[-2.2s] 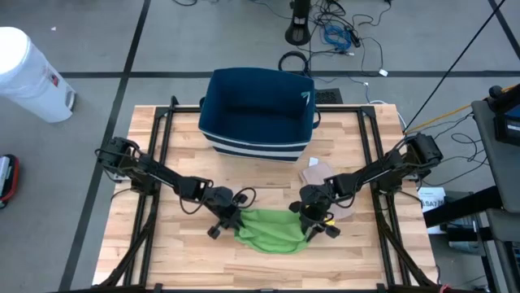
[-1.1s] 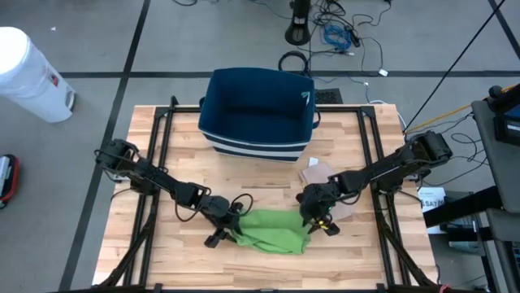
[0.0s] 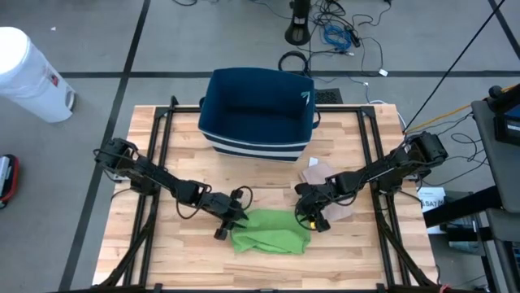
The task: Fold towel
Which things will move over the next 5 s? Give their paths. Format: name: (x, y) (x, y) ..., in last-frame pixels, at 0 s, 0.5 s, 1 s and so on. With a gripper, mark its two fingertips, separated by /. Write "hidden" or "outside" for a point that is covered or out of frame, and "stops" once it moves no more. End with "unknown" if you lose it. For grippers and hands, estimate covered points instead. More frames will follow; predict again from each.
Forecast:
robot's left gripper: (248, 221)/(246, 229) (248, 216)/(245, 224) (246, 201)/(245, 209) (239, 206)/(239, 213) (238, 208)/(240, 214) (244, 210)/(244, 211) (240, 209)/(240, 209) (232, 207)/(232, 207) (230, 208)/(231, 214) (238, 198)/(238, 205) (242, 203)/(242, 209)
robot's right gripper: (300, 221)/(297, 215) (302, 219)/(300, 215) (302, 216)/(302, 215) (303, 217)/(302, 215) (302, 217)/(301, 215) (302, 217)/(301, 215) (303, 217)/(303, 215) (305, 217)/(304, 215) (304, 217)/(303, 213) stops

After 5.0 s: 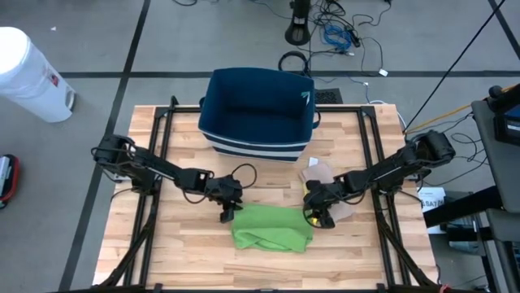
green towel: (271, 227) (271, 229) (271, 229) (278, 216) (276, 214) (282, 203) (289, 188) (299, 188) (291, 199) (270, 201) (261, 207)
pale pink towel: (327, 192) (327, 193) (323, 197) (314, 208) (314, 199) (316, 195) (318, 192) stops
yellow towel: (320, 198) (320, 199) (318, 202) (318, 214) (318, 211) (322, 201) (325, 190) (334, 182) (339, 187) (337, 187) (332, 187)
robot's left gripper: (242, 202)/(242, 209) (240, 211)/(240, 213) (245, 211)/(245, 211) (240, 210)/(240, 210) (241, 209)/(241, 209) (246, 201)/(246, 201) (252, 194)/(252, 194) (253, 193)/(253, 193) (253, 197)/(253, 197) stops
robot's right gripper: (307, 217)/(305, 210) (305, 215)/(305, 214) (304, 215)/(304, 215) (318, 213)/(318, 213) (317, 205)/(317, 205) (322, 190)/(322, 190) (322, 179)/(322, 178) (334, 171)/(334, 171) (336, 183)/(336, 183) (334, 193)/(332, 182) (318, 203)/(314, 191)

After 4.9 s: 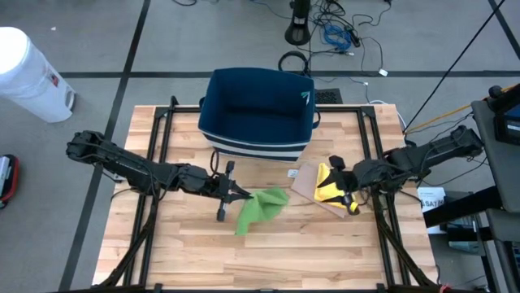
green towel: (261, 207) (260, 207) (259, 207) (261, 205) (273, 228) (276, 231) (274, 221) (274, 218) (272, 224) (271, 228) (271, 228)
robot's left gripper: (253, 197)/(253, 197) (253, 197)/(253, 197) (253, 197)/(253, 197) (252, 198)/(252, 198) (243, 223)/(243, 223) (234, 238)/(234, 238) (244, 208)/(244, 208) (237, 209)/(237, 209) (233, 236)/(233, 238) (236, 246)/(233, 253) (243, 234)/(240, 242)
robot's right gripper: (322, 201)/(318, 188) (298, 211)/(296, 200) (287, 209)/(286, 198) (283, 194)/(283, 193) (296, 219)/(296, 219) (320, 233)/(320, 233) (303, 212)/(303, 212) (305, 218)/(305, 218) (308, 251)/(302, 243) (305, 229)/(302, 219) (302, 229)/(300, 220)

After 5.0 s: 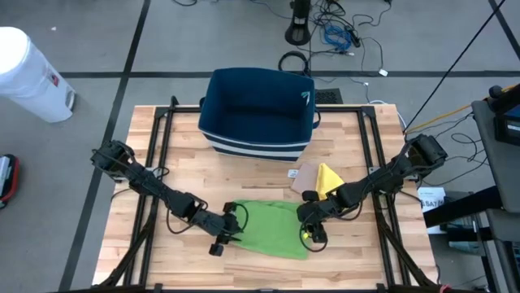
robot's left gripper: (243, 234)/(240, 242) (243, 234)/(240, 242) (243, 233)/(241, 241) (243, 233)/(240, 241) (243, 230)/(241, 237) (245, 203)/(246, 210) (250, 202)/(250, 210) (250, 206)/(250, 207) (258, 201)/(258, 205) stops
robot's right gripper: (302, 229)/(300, 220) (302, 223)/(302, 220) (302, 225)/(301, 224) (296, 216)/(296, 216) (294, 211)/(294, 211) stops

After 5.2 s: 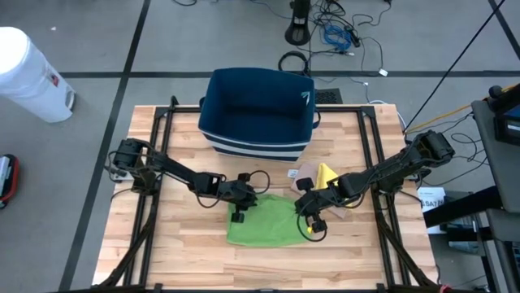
robot's left gripper: (257, 200)/(256, 205) (258, 203)/(258, 204) (256, 207)/(256, 207) (249, 205)/(249, 205) (243, 205)/(243, 205) (243, 207)/(243, 207) (241, 206)/(241, 207) (239, 202)/(240, 209) (257, 217)/(256, 226) (264, 212)/(264, 220) (270, 213)/(270, 221)
robot's right gripper: (296, 211)/(296, 211) (296, 211)/(296, 211) (297, 211)/(297, 211) (294, 203)/(294, 203) (292, 202)/(292, 202) (295, 199)/(295, 199) (298, 209)/(296, 203) (305, 228)/(301, 222) (301, 228)/(298, 221) (298, 228)/(298, 228) (276, 226)/(276, 226)

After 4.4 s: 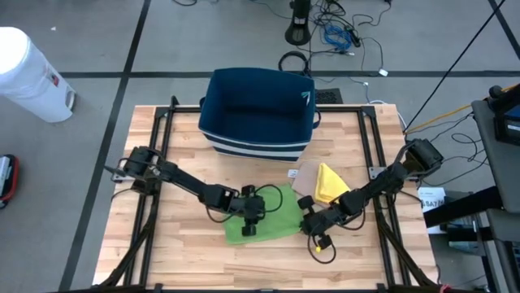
green towel: (264, 214) (259, 216) (257, 216) (260, 216) (262, 216) (259, 216) (261, 219) (263, 222) (266, 225) (269, 223) (272, 220)
robot's left gripper: (262, 210)/(262, 219) (269, 213)/(268, 221) (275, 214)/(274, 223) (268, 214)/(267, 222) (268, 214)/(267, 222) (267, 215)/(266, 224) (268, 220)/(267, 228) (272, 214)/(271, 223) (242, 218)/(242, 227) (248, 216)/(248, 225) (261, 206)/(260, 215)
robot's right gripper: (299, 228)/(299, 228) (280, 227)/(280, 227) (270, 226)/(270, 226) (279, 233)/(273, 223) (294, 230)/(290, 222) (285, 217)/(283, 212) (287, 212)/(287, 212) (287, 222)/(287, 222) (288, 223)/(288, 223) (290, 225)/(290, 225) (293, 224)/(293, 224)

